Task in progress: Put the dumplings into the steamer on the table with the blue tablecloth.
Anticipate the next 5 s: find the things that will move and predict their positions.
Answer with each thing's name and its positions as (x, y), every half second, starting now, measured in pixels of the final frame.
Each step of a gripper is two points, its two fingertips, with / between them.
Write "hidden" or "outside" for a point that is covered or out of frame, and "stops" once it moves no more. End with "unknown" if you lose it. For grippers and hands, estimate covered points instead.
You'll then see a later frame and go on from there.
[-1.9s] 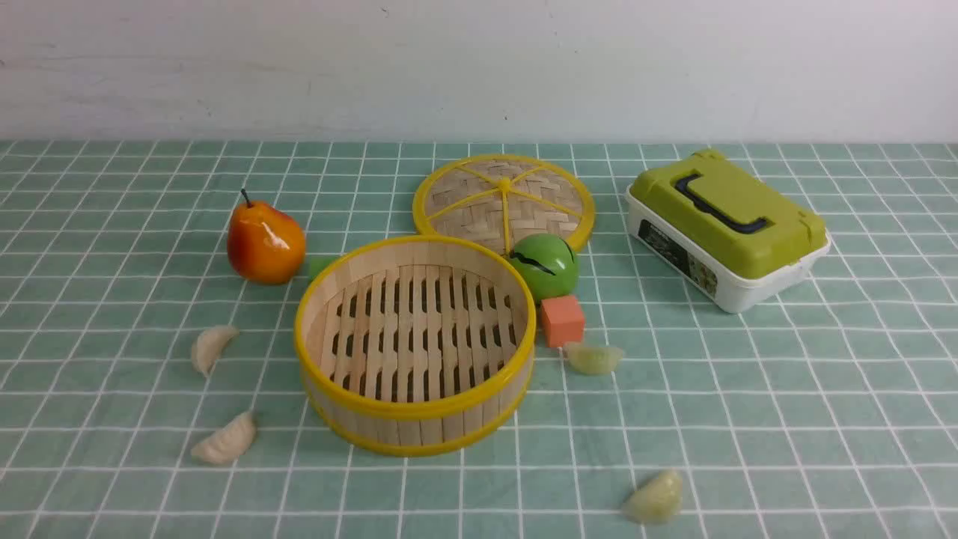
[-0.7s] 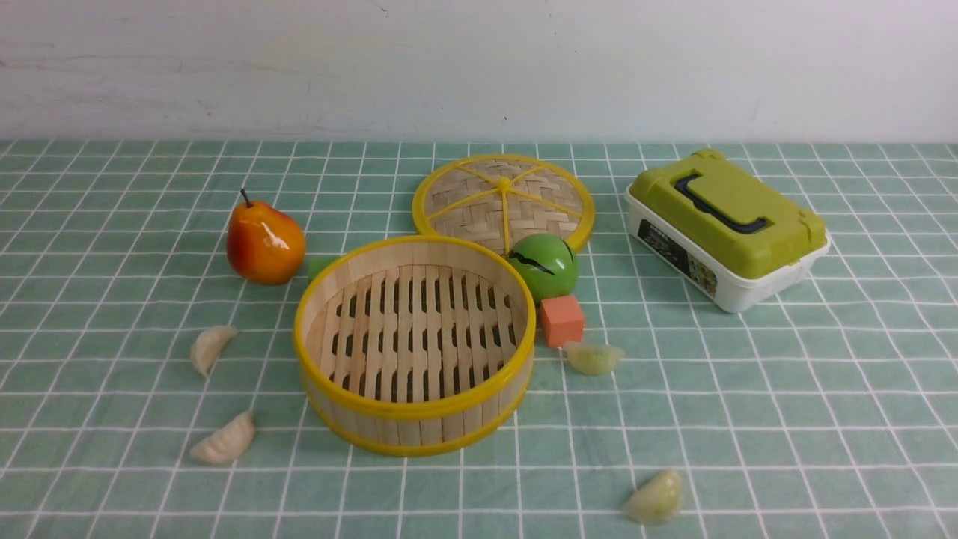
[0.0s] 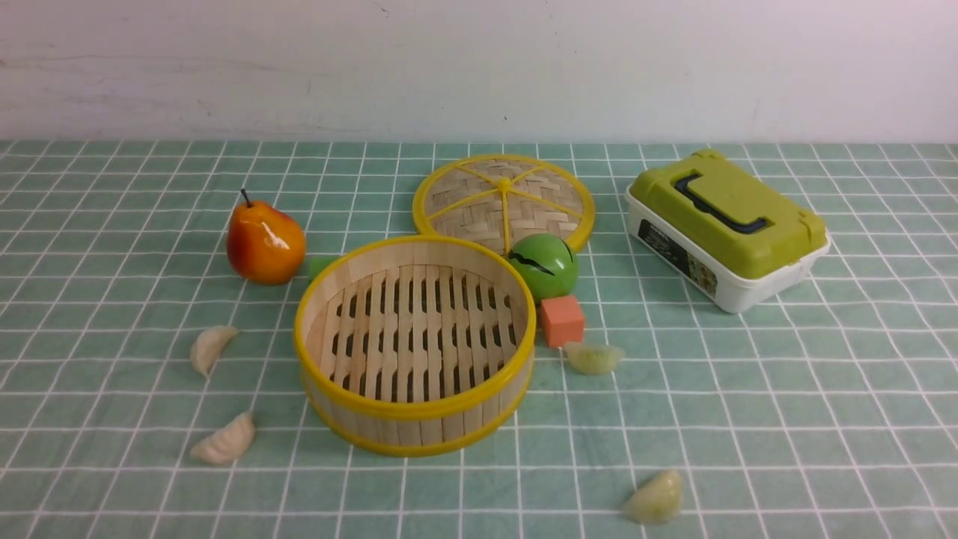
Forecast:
white dumpling: (211, 347) (211, 347) (211, 347) (211, 347) (211, 347) (281, 296) (367, 281) (385, 313) stops
white dumpling: (225, 440) (225, 440) (225, 440) (225, 440) (225, 440) (225, 440) (225, 440) (225, 440) (223, 443) (257, 392) (376, 328)
robot's left gripper: outside outside (77, 379)/(77, 379) (186, 327)/(193, 326) (186, 345)/(230, 347) (225, 253)/(240, 250) (371, 305)/(386, 302) (315, 288)/(370, 287) (204, 416)/(247, 429) (216, 452)/(239, 461) (437, 251)/(459, 249)
robot's right gripper: outside outside outside outside outside outside outside outside outside outside outside/(812, 538)

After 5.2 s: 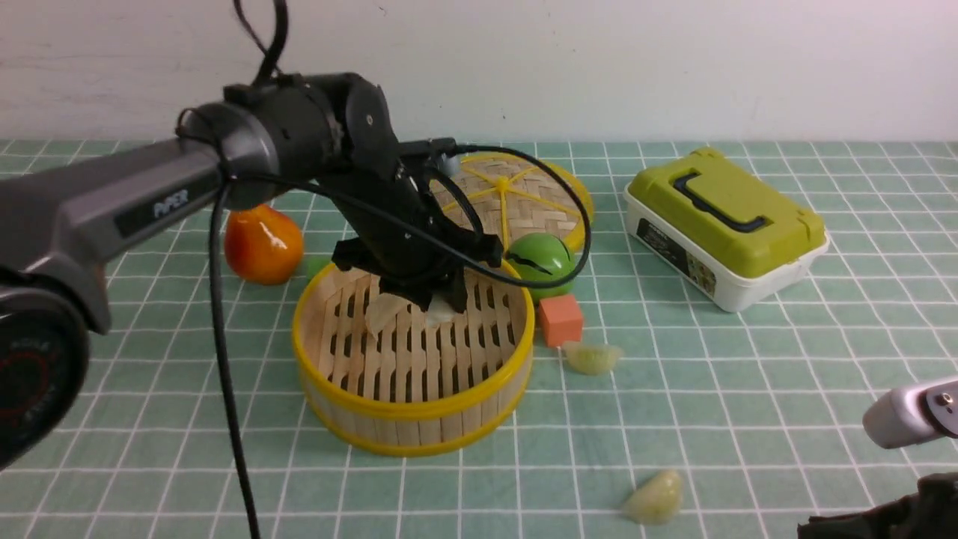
pale green dumpling: (593, 358) (593, 358) (593, 357) (593, 356) (564, 344) (418, 291) (364, 356) (361, 371) stops
pale green dumpling: (656, 497) (656, 497) (656, 497) (656, 497) (656, 497) (656, 497) (656, 497) (656, 497) (656, 497) (652, 498) (636, 503)
robot's left gripper: (444, 300)/(466, 300) (417, 295)/(461, 296) (253, 129)/(254, 129) outside outside outside outside outside outside outside outside
robot's right gripper: outside/(813, 538) outside/(812, 537) (664, 379)/(700, 364) (587, 360)/(610, 329) (590, 378)/(601, 364) (395, 258)/(416, 258) (348, 354)/(371, 350) (386, 302)/(430, 303) (672, 421)/(720, 418) (647, 461)/(698, 474) (618, 491)/(652, 493)

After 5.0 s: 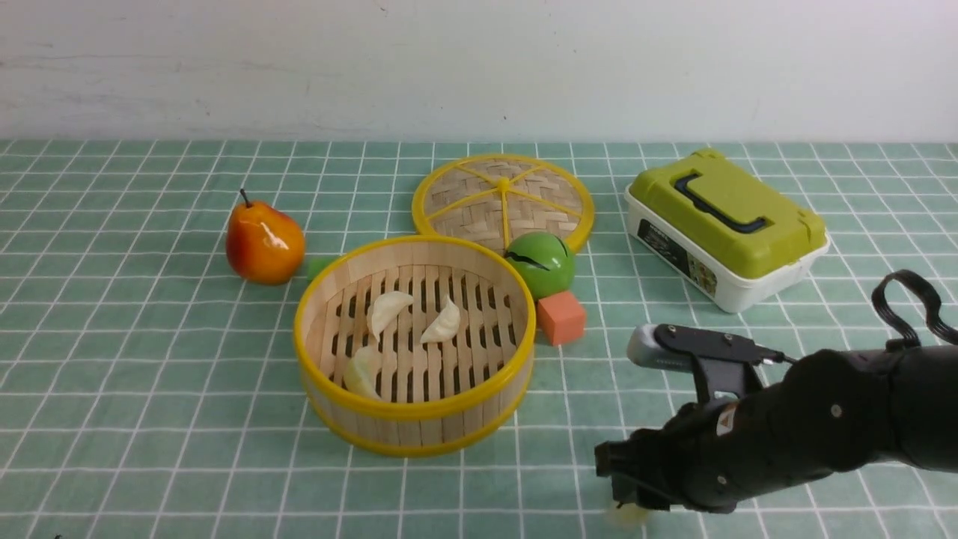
pale green dumpling: (636, 503) (649, 504) (648, 495) (621, 454) (488, 389) (432, 362) stops
robot's right gripper: (618, 491)/(652, 493) (647, 484)/(655, 482) (622, 494)/(667, 485) (611, 425)/(638, 420) (426, 333)/(451, 330) (423, 329)/(462, 322) outside (918, 295)/(918, 294) outside outside outside

